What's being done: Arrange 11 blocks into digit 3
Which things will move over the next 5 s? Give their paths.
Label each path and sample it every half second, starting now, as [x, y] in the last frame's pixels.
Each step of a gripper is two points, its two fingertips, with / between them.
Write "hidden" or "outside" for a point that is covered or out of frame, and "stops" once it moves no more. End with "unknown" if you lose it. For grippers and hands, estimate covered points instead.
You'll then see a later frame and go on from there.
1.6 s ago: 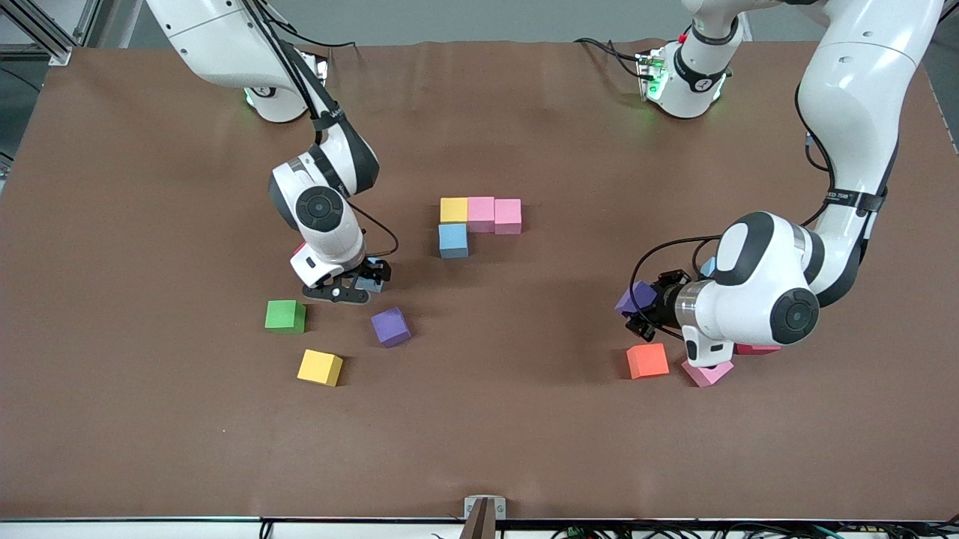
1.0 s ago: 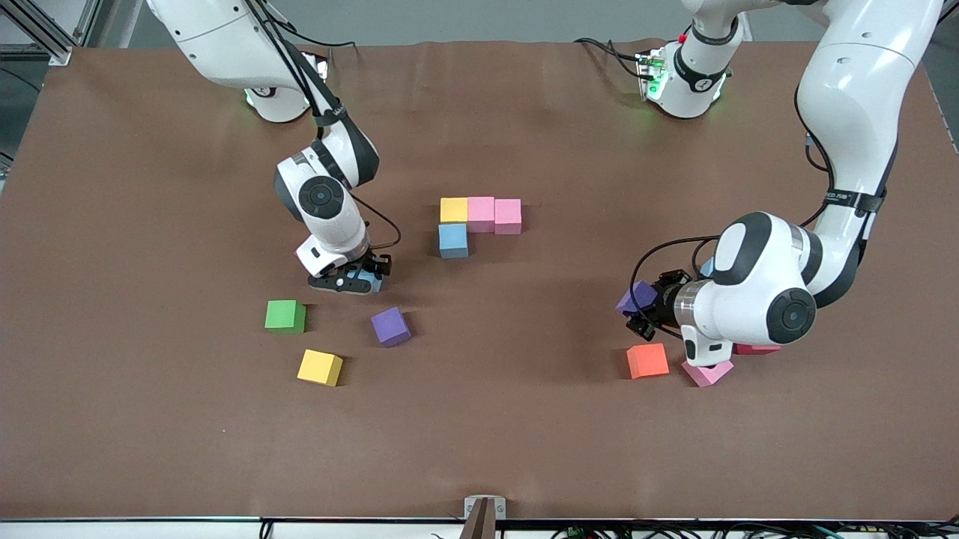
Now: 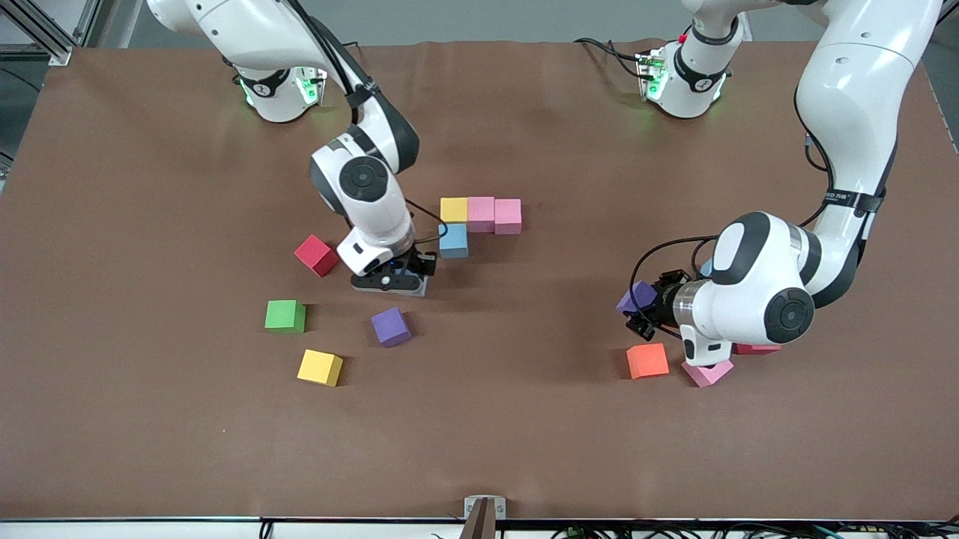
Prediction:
blue block: [412, 279] [437, 273] [453, 268] stops
robot's right gripper: [397, 278]/[421, 279] [443, 275]/[466, 275] [446, 270]/[469, 269] stops

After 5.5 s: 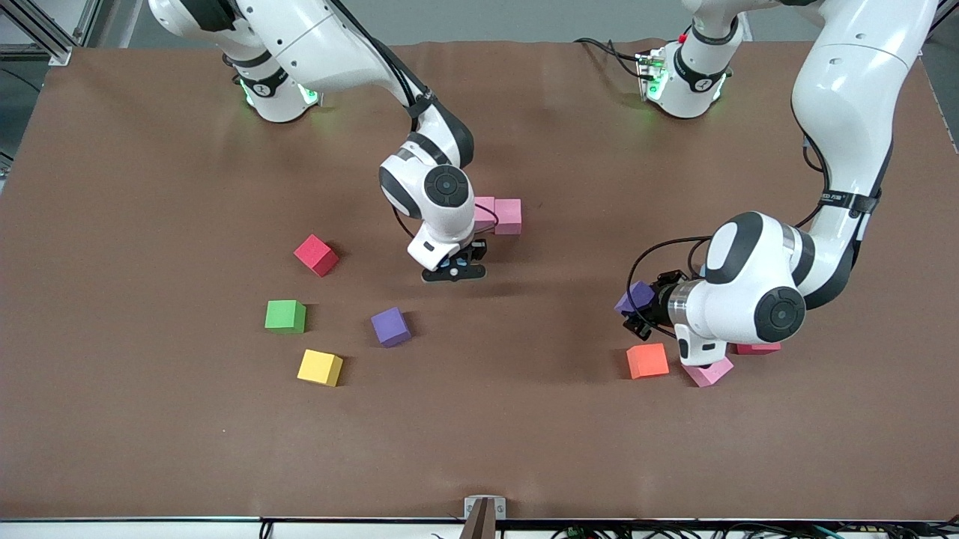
purple block: [635, 302] [635, 302] [637, 302] [637, 302] [636, 301] [623, 298] [583, 292] [526, 278] [499, 268] [489, 264] [484, 264]
yellow block: [321, 367] [321, 367] [321, 367] [321, 367] [321, 367] [321, 367] [321, 367] [321, 367] [327, 366] [337, 358] [367, 342]
robot's left gripper: [626, 314]/[642, 292] [626, 314]/[642, 292] [627, 315]/[643, 292] [627, 315]/[643, 293] [627, 314]/[643, 292] [618, 311]/[632, 288] [581, 308]/[589, 283] [520, 291]/[522, 266] [495, 278]/[493, 255] [486, 275]/[484, 253] [482, 276]/[482, 253]
robot's right gripper: [443, 264]/[465, 263] [436, 264]/[470, 262] [431, 267]/[470, 264] [393, 282]/[436, 281] [313, 330]/[356, 336] [297, 352]/[337, 358] [294, 368]/[334, 373] [302, 374]/[338, 378] [309, 377]/[334, 379] [318, 368]/[344, 369] [348, 350]/[376, 351]

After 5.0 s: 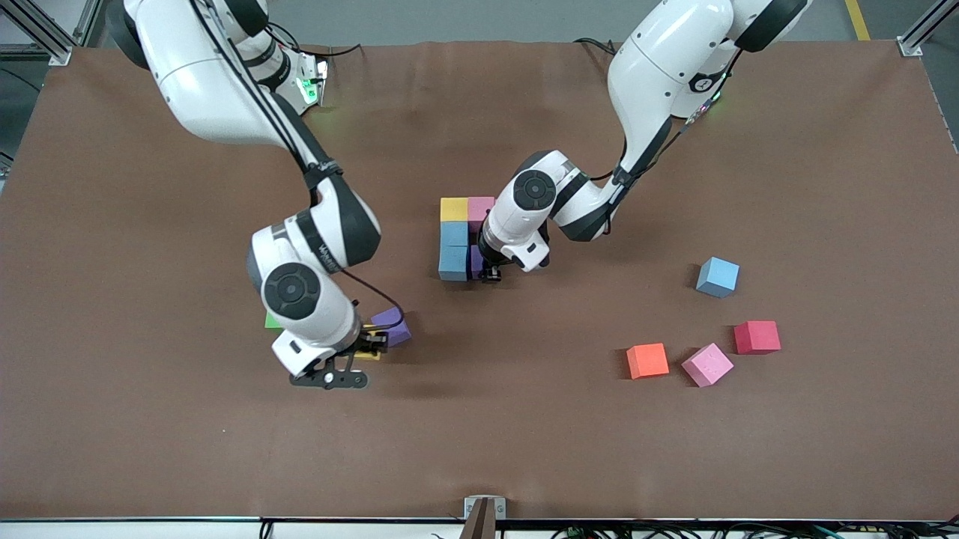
yellow block: [366, 343] [417, 318] [438, 309] [441, 307] [441, 305] [441, 305] [441, 305] [441, 305] [441, 305] [446, 300] [452, 294]
robot's left gripper: [483, 276]/[482, 253] [481, 280]/[481, 258] [479, 281]/[479, 259] [479, 281]/[479, 259] [477, 280]/[477, 258] [477, 280]/[477, 258] [479, 287]/[480, 252] [479, 287]/[480, 251] [484, 280]/[485, 243] [523, 299]/[529, 260] [596, 342]/[611, 303]
robot's right gripper: [347, 351]/[374, 352] [408, 320]/[435, 320] [428, 316]/[453, 316] [427, 312]/[452, 312] [427, 312]/[452, 312] [427, 312]/[451, 312] [426, 312]/[451, 312] [426, 312]/[451, 312] [426, 312]/[451, 312] [428, 311]/[453, 311] [439, 300]/[464, 300]

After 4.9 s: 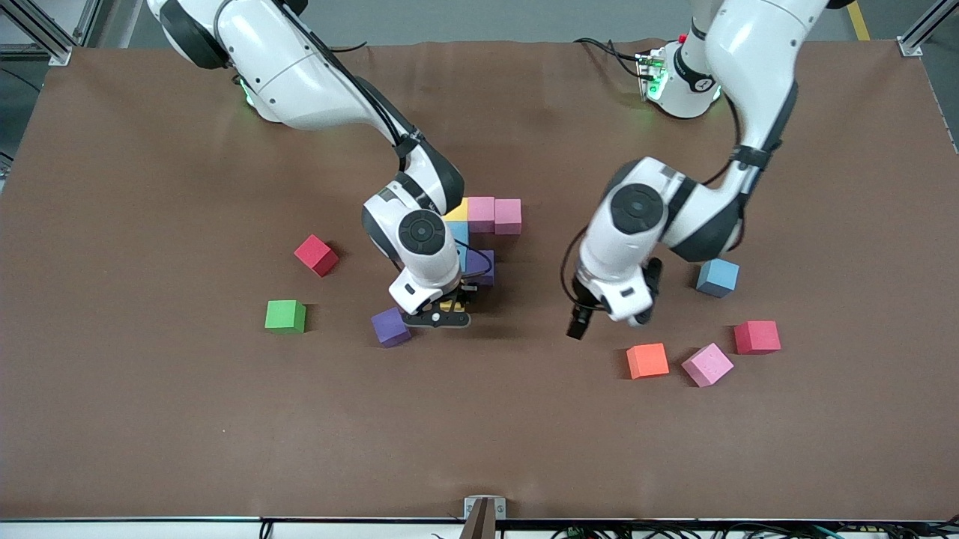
orange block: [647, 361] [647, 361] [647, 361] [647, 361] [646, 361] [645, 361] [645, 355] [630, 337] [591, 316] [553, 292] [528, 277]
robot's left gripper: [572, 330]/[584, 292] [637, 355]/[661, 322] [665, 371]/[700, 351] [646, 377]/[682, 361] [628, 374]/[665, 361] [628, 371]/[665, 361] [639, 367]/[662, 358] [626, 349]/[643, 330] [591, 331]/[595, 306] [557, 304]/[555, 279] [533, 289]/[529, 265]

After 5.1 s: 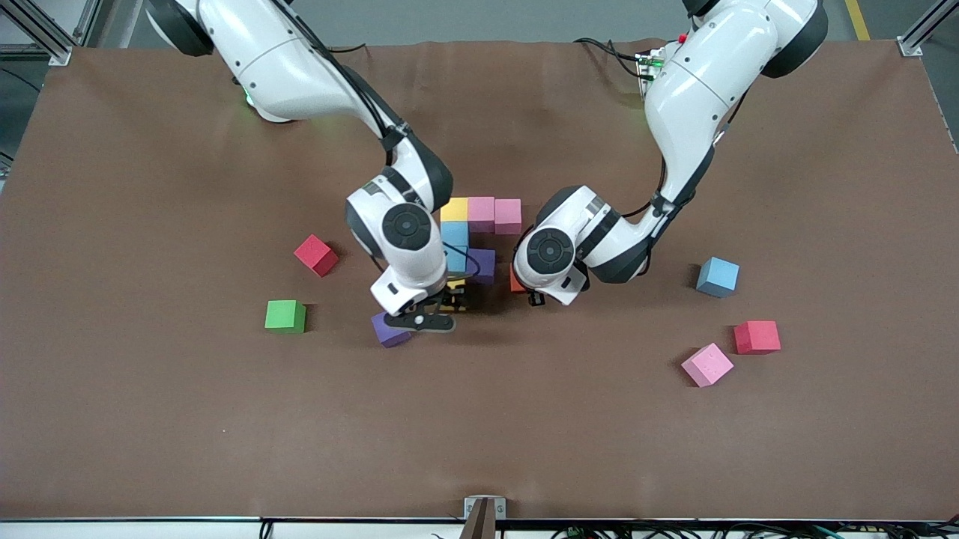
orange block: [524, 275] [513, 273] [512, 271] stops
purple block: [391, 326] [391, 326] [391, 326] [391, 326] [391, 326] [391, 326] [398, 326] [405, 326] [424, 321] [439, 320] [444, 320]
robot's left gripper: [530, 288]/[526, 265] [517, 287]/[514, 263] [516, 287]/[513, 263] [515, 285]/[512, 262] [514, 284]/[512, 261] [514, 284]/[512, 260] [513, 283]/[511, 259] [511, 281]/[509, 258] [513, 282]/[509, 245] [518, 280]/[514, 242] [553, 288]/[554, 246]
robot's right gripper: [412, 307]/[453, 310] [338, 337]/[378, 349] [351, 323]/[377, 353] [377, 315]/[395, 349] [386, 312]/[401, 340] [381, 314]/[396, 343] [386, 319]/[402, 335] [393, 326]/[416, 331] [414, 323]/[438, 323] [428, 327]/[452, 327] [435, 326]/[459, 326]

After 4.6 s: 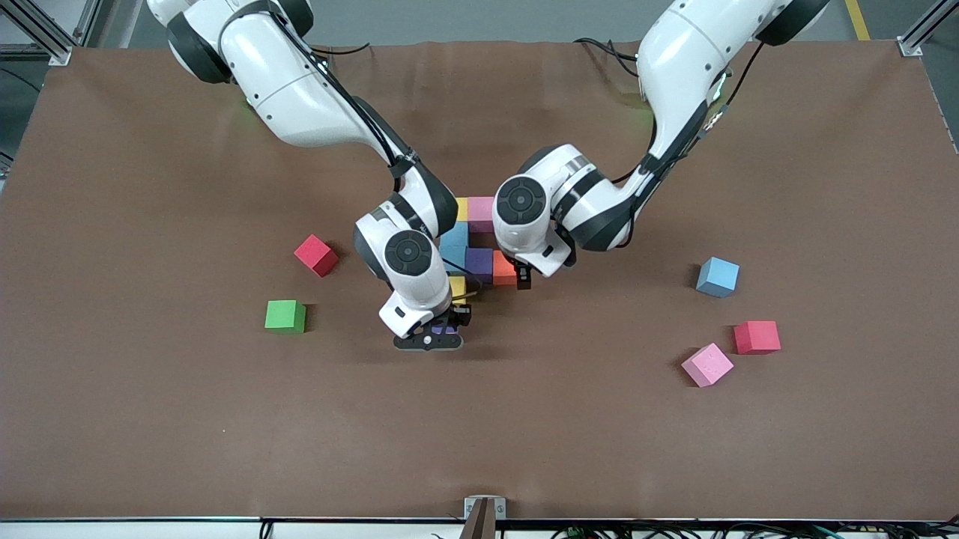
pink block: [707, 364] [707, 364] [707, 364] [707, 364] [707, 364] [707, 364] [707, 364] [707, 364] [707, 364] [702, 362] [693, 349]
robot's left gripper: [523, 278]/[519, 238] [573, 298]/[577, 254] [628, 327]/[646, 286] [683, 353]/[712, 320] [708, 367]/[744, 345] [720, 377]/[759, 365] [710, 385]/[747, 370] [704, 385]/[734, 363] [704, 380]/[722, 364] [699, 378]/[716, 363] [694, 365]/[711, 349]

